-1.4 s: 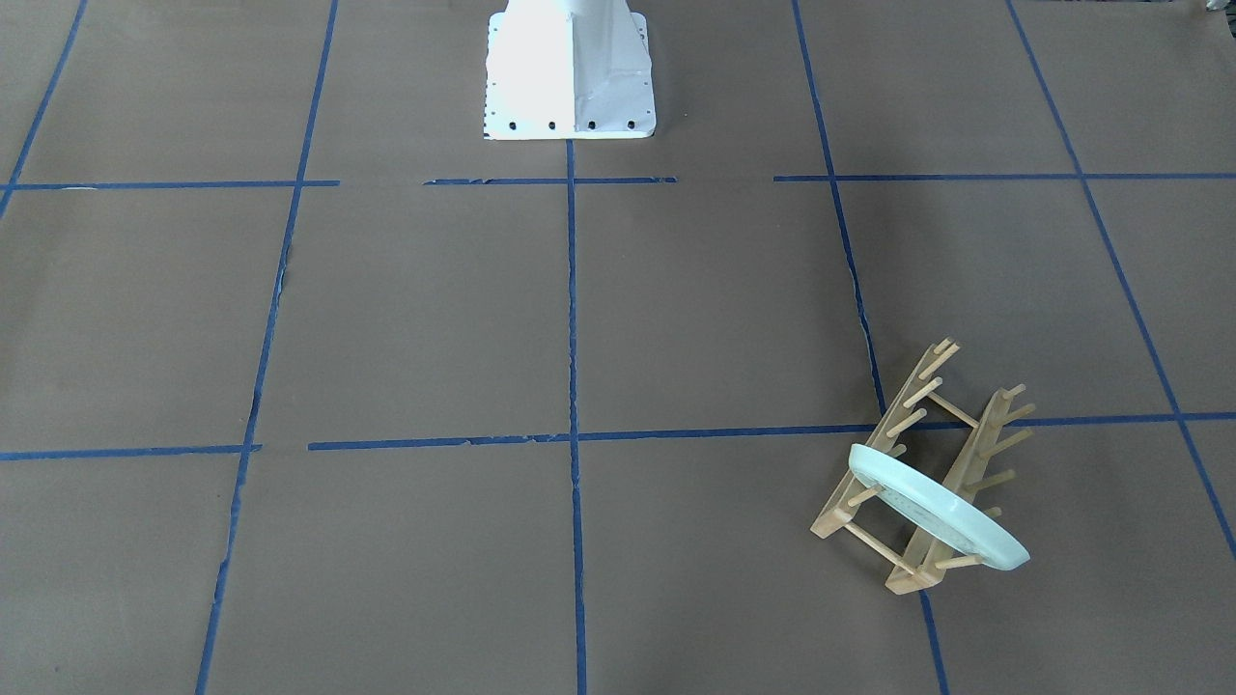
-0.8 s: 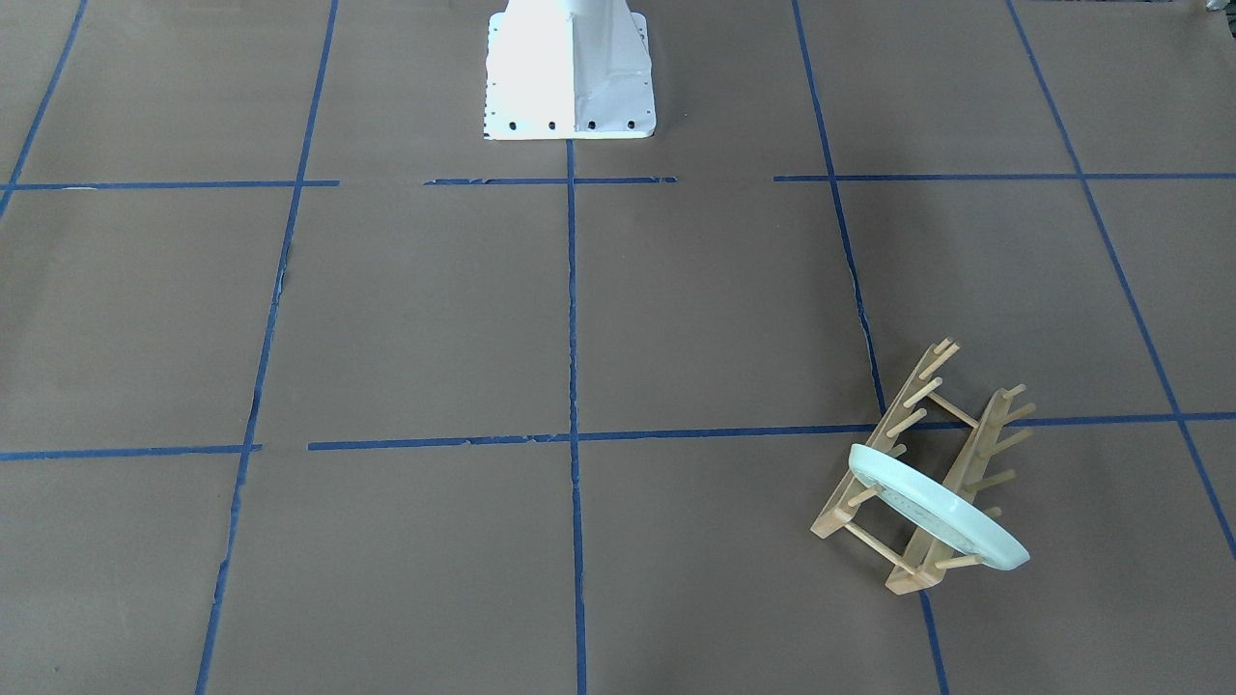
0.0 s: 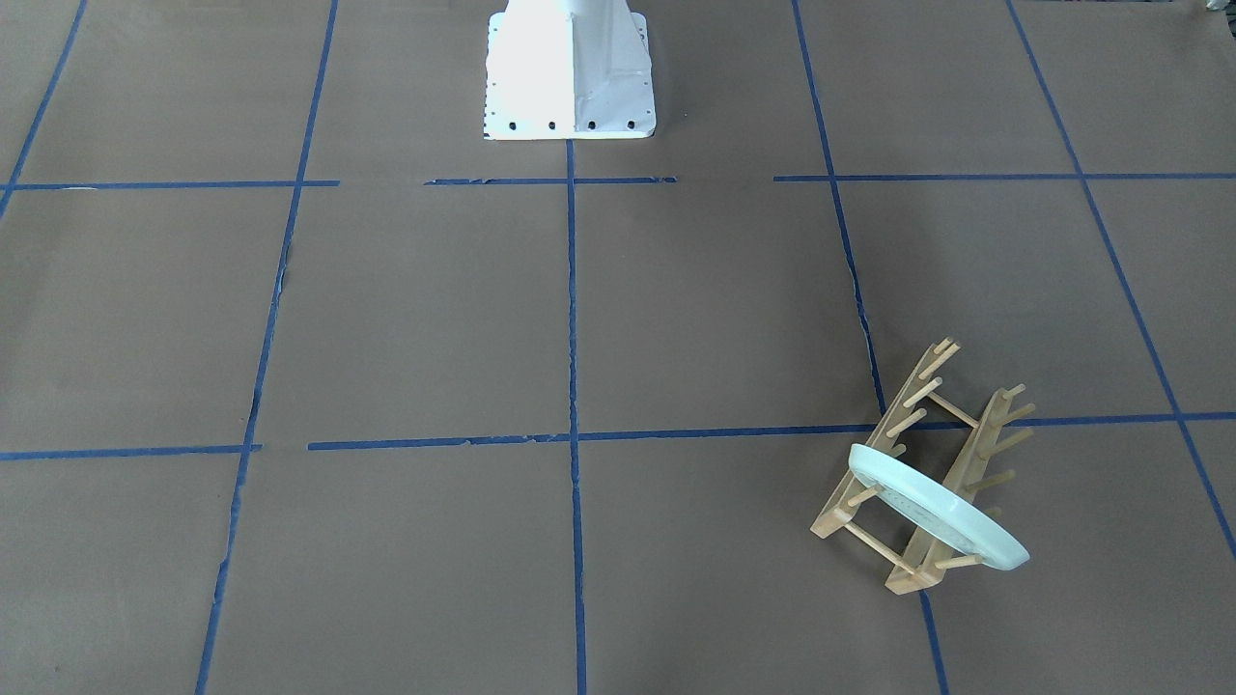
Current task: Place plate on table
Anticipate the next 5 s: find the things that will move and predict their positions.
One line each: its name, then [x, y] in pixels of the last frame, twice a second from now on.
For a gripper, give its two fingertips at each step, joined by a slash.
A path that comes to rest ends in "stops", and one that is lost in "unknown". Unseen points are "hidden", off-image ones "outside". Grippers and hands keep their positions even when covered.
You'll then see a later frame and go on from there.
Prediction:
light blue plate: [939, 508] [939, 508] [939, 508] [939, 508] [939, 508] [939, 508] [939, 508] [941, 509] [937, 486] [920, 432] [890, 381]
robot's left gripper: outside [1219, 354]/[1137, 320] [1018, 392]/[966, 379] [968, 442]/[950, 441] [960, 473]/[954, 482] [951, 483]/[950, 495] [952, 492]/[953, 504] [952, 502]/[952, 508] [980, 508]/[980, 509] [1009, 438]/[1009, 438] [893, 369]/[893, 369]

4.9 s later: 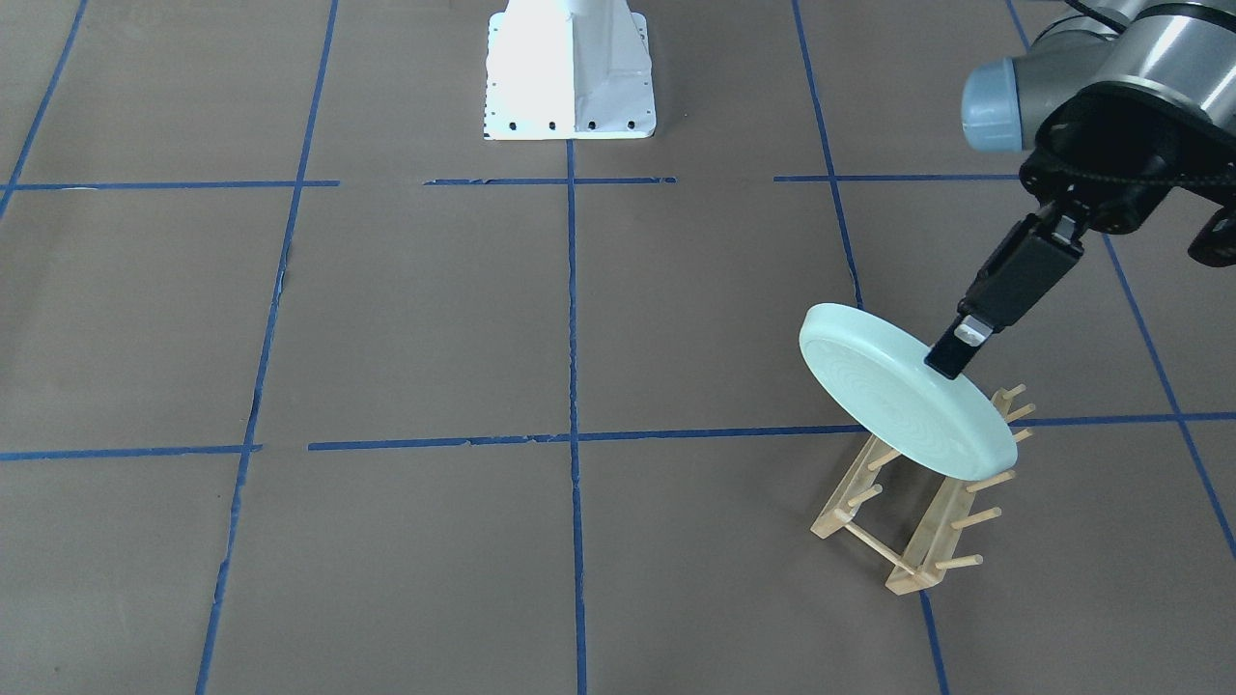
light blue plate: [908, 392] [843, 353] [783, 318] [760, 313] [737, 309] stops
robot's left gripper: [943, 374]/[943, 374] [782, 359]/[781, 360] [728, 318]/[727, 319] [709, 285]/[689, 292] [754, 268]/[682, 277] [1078, 317]/[979, 305] outside outside outside outside outside

